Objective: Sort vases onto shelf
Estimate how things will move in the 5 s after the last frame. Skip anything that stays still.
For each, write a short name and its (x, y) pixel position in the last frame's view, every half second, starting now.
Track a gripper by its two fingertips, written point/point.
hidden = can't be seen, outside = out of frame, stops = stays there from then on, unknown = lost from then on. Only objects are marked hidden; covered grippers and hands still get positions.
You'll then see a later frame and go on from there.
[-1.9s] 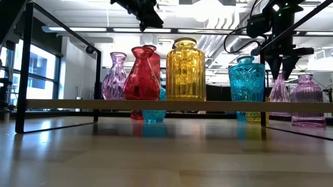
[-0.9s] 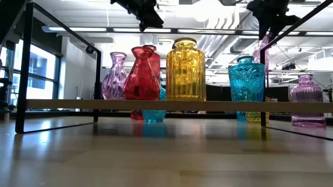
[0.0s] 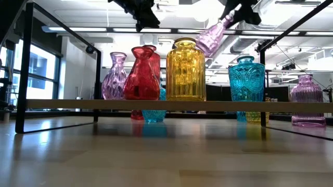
tall pink tapered vase: (213, 36) (207, 26) (195, 10) (158, 2) (136, 0) (137, 2) (137, 3) (123, 14) (122, 20) (122, 27) (116, 34)
robot's left gripper: (159, 28)/(159, 24) (147, 29)/(148, 25) (142, 19)/(143, 14) (125, 5)/outside (120, 3)/outside outside outside outside outside outside outside
robot's right gripper: (221, 21)/(224, 26) (220, 5)/(222, 13) outside outside outside outside outside outside outside/(137, 1) outside outside/(131, 6)

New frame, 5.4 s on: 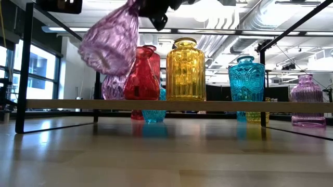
tall pink tapered vase: (111, 40) (108, 43) (105, 46) (109, 50) (116, 54) (124, 55) (121, 48) (122, 47) (121, 53) (121, 55) (116, 54)
wooden shelf with black frame: (185, 94) (185, 94) (185, 94) (183, 94) (180, 94) (179, 94) (179, 94) (179, 94) (178, 94) (177, 94) (169, 94)
large yellow ribbed vase: (186, 70) (186, 70) (186, 70) (185, 70) (183, 70) (183, 70) (183, 70) (183, 70) (183, 69) (183, 69) (178, 69)
red pear-shaped vase: (142, 75) (142, 75) (141, 75) (140, 75) (139, 74) (139, 74) (139, 74) (139, 74) (139, 74) (138, 74) (134, 74)
lilac rounded vase: (117, 77) (117, 77) (116, 77) (115, 77) (112, 77) (112, 77) (112, 77) (112, 77) (111, 77) (110, 77) (107, 76)
red cylindrical bottle vase: (149, 73) (149, 73) (149, 73) (148, 73) (146, 72) (146, 72) (146, 72) (146, 72) (145, 72) (145, 72) (141, 72)
robot's left gripper: outside (100, 7)/outside (96, 36)/(101, 22) (91, 54)/(97, 42) (88, 63)/(94, 51) (88, 63)/(95, 51) (86, 59)/(92, 47) (85, 59)/(92, 47) (83, 60)/(90, 48) (85, 60)/(91, 48) (80, 11)/outside
robot's right gripper: outside/(125, 5) (122, 7)/(121, 16) outside/(117, 9) (117, 3)/(117, 12) (115, 4)/(114, 14) (116, 0)/(114, 12) outside/(111, 2) outside outside/(107, 5) outside/(103, 2) outside

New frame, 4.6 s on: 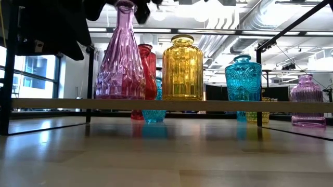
tall pink tapered vase: (121, 55) (114, 54) (106, 54) (101, 55) (101, 55) (101, 55) (97, 55) (86, 55) (80, 55) (77, 56) (75, 58)
wooden shelf with black frame: (177, 94) (166, 94) (162, 94) (159, 94) stops
large yellow ribbed vase: (183, 69) (177, 69) (169, 69) (165, 69) stops
blue embossed vase: (243, 79) (239, 78) (235, 78) stops
red pear-shaped vase: (138, 74) (133, 74) (129, 74) (126, 74) stops
lilac rounded vase: (110, 77) (106, 76) (102, 76) stops
red cylindrical bottle vase: (145, 72) (140, 72) (137, 73) stops
robot's left gripper: (85, 60)/(91, 48) outside outside outside outside outside outside outside outside stops
robot's right gripper: outside outside outside outside outside (121, 23)/(121, 23) (113, 21)/(113, 21) (93, 24)/(93, 24) (88, 19)/(88, 19) (81, 14)/(81, 14) (79, 11)/(79, 11)

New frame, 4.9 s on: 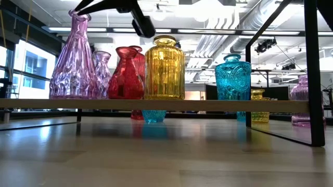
tall pink tapered vase: (75, 58) (75, 58) (75, 59) (75, 60) (75, 60) (81, 61) (85, 62) stops
robot's left gripper: outside outside outside outside (54, 22)/(46, 11) (73, 38)/(68, 29) (75, 40)/(71, 31) (99, 2)/outside (109, 18)/(107, 5) (100, 23)/(97, 11) outside
robot's right gripper: (78, 10)/(78, 10) (81, 15)/(81, 15) (80, 7)/(80, 7) outside outside outside stops

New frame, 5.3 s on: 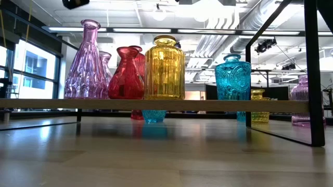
red ribbed bud vase: (140, 103) (140, 103) (140, 103) (140, 103) (140, 103) (140, 103) (140, 103) (142, 103) (142, 103) (142, 103) (147, 103)
robot's left gripper: outside outside (87, 15)/(89, 10) (91, 27)/(93, 23) (98, 35)/(101, 30) (102, 32)/(105, 27) stops
robot's right gripper: outside (150, 11)/(150, 11) (142, 35)/(142, 35) (140, 61)/(140, 61) (145, 84)/(147, 85) (140, 82)/(145, 86) (139, 90)/(144, 93) (142, 94)/(147, 97) (143, 95)/(148, 98) (144, 96)/(145, 97) (144, 93)/(144, 93)

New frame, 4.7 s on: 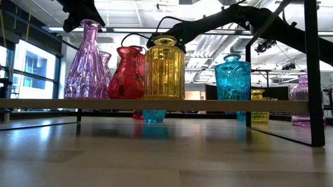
red ribbed bud vase: (142, 103) (151, 103) (178, 102) (193, 92) (191, 61) (189, 25) (167, 5) (125, 0) (105, 3) (110, 29) (114, 46)
robot's right gripper: (143, 96)/(144, 96) (153, 94)/(153, 94) (173, 94)/(173, 94) (191, 85)/(191, 85) (191, 50)/(191, 50) (195, 10)/(195, 10) outside outside outside (127, 2)/(127, 2) (127, 23)/(127, 23)

